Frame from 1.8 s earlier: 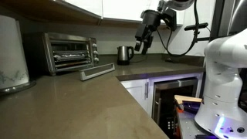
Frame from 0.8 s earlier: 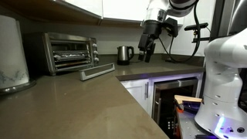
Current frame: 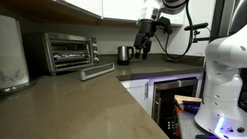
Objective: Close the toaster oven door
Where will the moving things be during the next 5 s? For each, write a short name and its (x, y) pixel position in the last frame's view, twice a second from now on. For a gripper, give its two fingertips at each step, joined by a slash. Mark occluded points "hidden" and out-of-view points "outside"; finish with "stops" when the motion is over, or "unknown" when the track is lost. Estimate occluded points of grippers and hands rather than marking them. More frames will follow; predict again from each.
gripper: (144, 60)/(137, 59) (138, 64)/(133, 65) (132, 66)/(130, 67) (126, 66)/(126, 66) (122, 64)/(122, 64) (118, 64)/(118, 64) (113, 65)/(113, 65) (107, 68)/(107, 68) (104, 69)/(104, 69) (105, 68)/(105, 68) (105, 67)/(105, 67)

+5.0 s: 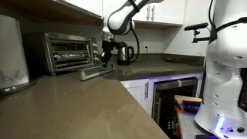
toaster oven glass door: (88, 69) (88, 69) (88, 69) (88, 68) (87, 65) (86, 63) (85, 61) (84, 59) (84, 58) (82, 56) (81, 54)
gripper: (105, 67)/(105, 67) (106, 70)/(106, 70) (107, 68)/(107, 68) (107, 66)/(107, 66) (106, 62)/(106, 62) (105, 59)/(105, 59) (104, 57)/(104, 57) (104, 56)/(103, 56) (104, 54)/(104, 54) (104, 50)/(104, 50) (102, 47)/(102, 47)

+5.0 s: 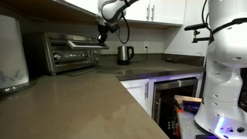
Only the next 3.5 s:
toaster oven glass door: (81, 54) (80, 53) (79, 53) (77, 52) (75, 52) stops
gripper: (102, 47)/(102, 47) (101, 44)/(101, 44) (100, 44)/(100, 44) (95, 39)/(95, 39) (95, 38)/(95, 38) (95, 34)/(95, 34) (95, 30)/(95, 30) (94, 33)/(94, 33)

